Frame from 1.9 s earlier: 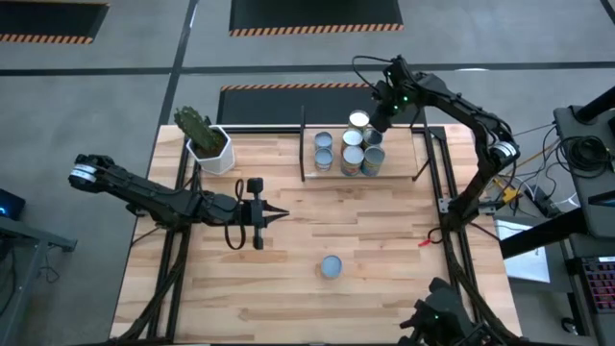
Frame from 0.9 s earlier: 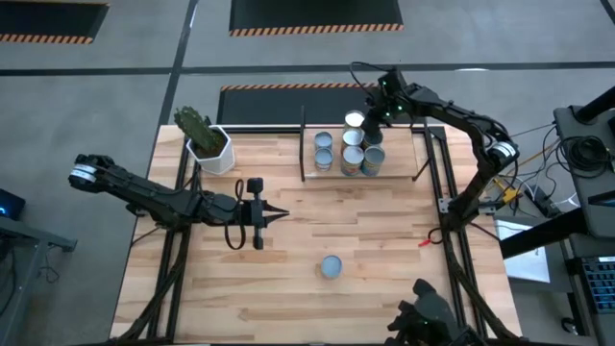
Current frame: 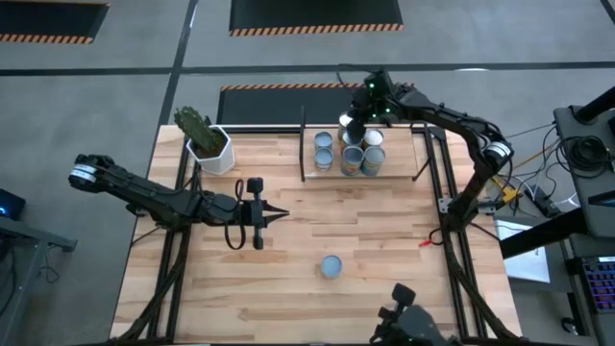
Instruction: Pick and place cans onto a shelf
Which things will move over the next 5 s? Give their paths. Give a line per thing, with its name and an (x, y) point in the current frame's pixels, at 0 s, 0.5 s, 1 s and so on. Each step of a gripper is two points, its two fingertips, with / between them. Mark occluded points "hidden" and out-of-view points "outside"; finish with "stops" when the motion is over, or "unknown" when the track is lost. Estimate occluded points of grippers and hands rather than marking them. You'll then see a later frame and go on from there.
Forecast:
robot's left gripper: (289, 212)/(289, 212) (289, 212)/(289, 212) (289, 212)/(289, 212) (289, 212)/(289, 212) (289, 212)/(289, 212) (289, 212)/(289, 212) (289, 211)/(289, 211) (292, 210)/(292, 210) (298, 251)/(298, 251) (312, 275)/(312, 275) (312, 278)/(312, 278)
robot's right gripper: (349, 114)/(349, 114) (346, 117)/(346, 117) (349, 119)/(349, 119) (349, 119)/(349, 119) (350, 119)/(350, 118) (350, 116)/(350, 116) (347, 175)/(347, 175) (350, 242)/(350, 242) (344, 274)/(344, 274) (334, 278)/(334, 277) (332, 287)/(330, 269)

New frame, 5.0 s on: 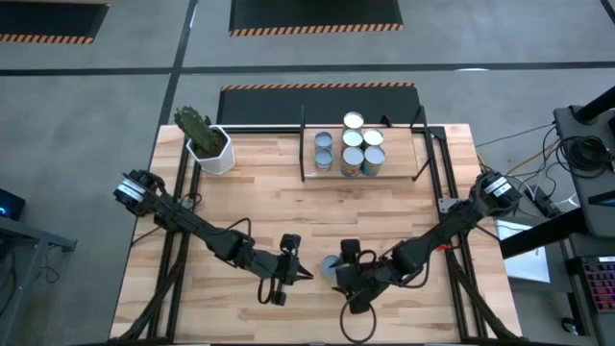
small can with blue-grey lid: (331, 266) (331, 265) (332, 266) (332, 267) (341, 255) (364, 227) (388, 195) (393, 183) (398, 171) (401, 164) (400, 164)
robot's right gripper: (332, 287)/(330, 269) (333, 281)/(331, 255) (332, 278)/(331, 252) (335, 280)/(334, 255) (334, 277)/(333, 258) (361, 234)/(364, 215) (393, 196)/(403, 183) (400, 176)/(413, 165) (398, 166)/(412, 157) stops

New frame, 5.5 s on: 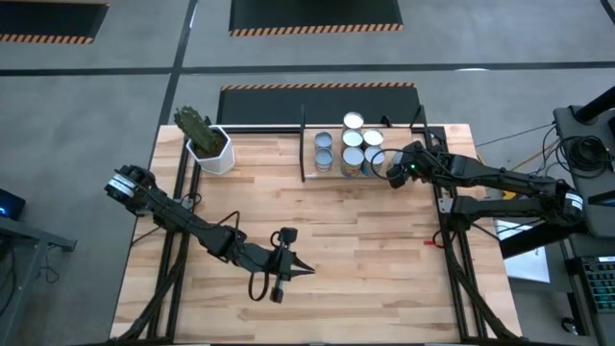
robot's left gripper: (314, 271)/(314, 271) (314, 271)/(314, 271) (314, 271)/(314, 271) (314, 271)/(314, 271) (314, 271)/(314, 271) (314, 271)/(314, 271) (314, 271)/(314, 271) (314, 271)/(314, 271) (287, 254)/(287, 254) (260, 235)/(260, 235) (252, 214)/(252, 214)
robot's right gripper: (395, 164)/(409, 156) (394, 165)/(410, 156) (394, 163)/(410, 154) (396, 168)/(408, 160) (402, 177)/(402, 176) (403, 173)/(403, 172) (402, 172)/(403, 172) (400, 170)/(400, 170) (386, 180)/(386, 180) (376, 203)/(376, 203) (386, 206)/(386, 205)

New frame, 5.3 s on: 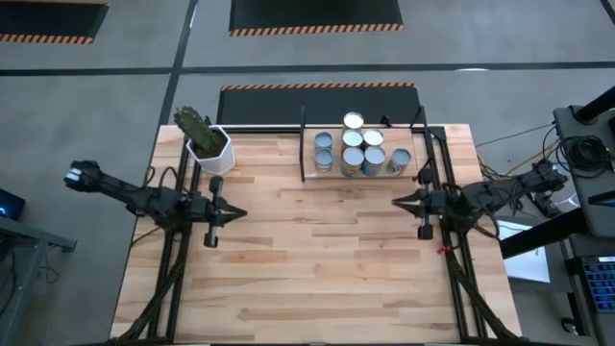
robot's left gripper: (248, 213)/(248, 213) (235, 207)/(235, 207) (228, 204)/(228, 204) (235, 211)/(235, 211) (239, 214)/(239, 214) stops
robot's right gripper: (391, 204)/(391, 203) (402, 199)/(402, 198) (401, 203)/(401, 203) (393, 211)/(393, 211) (390, 209)/(390, 209) stops

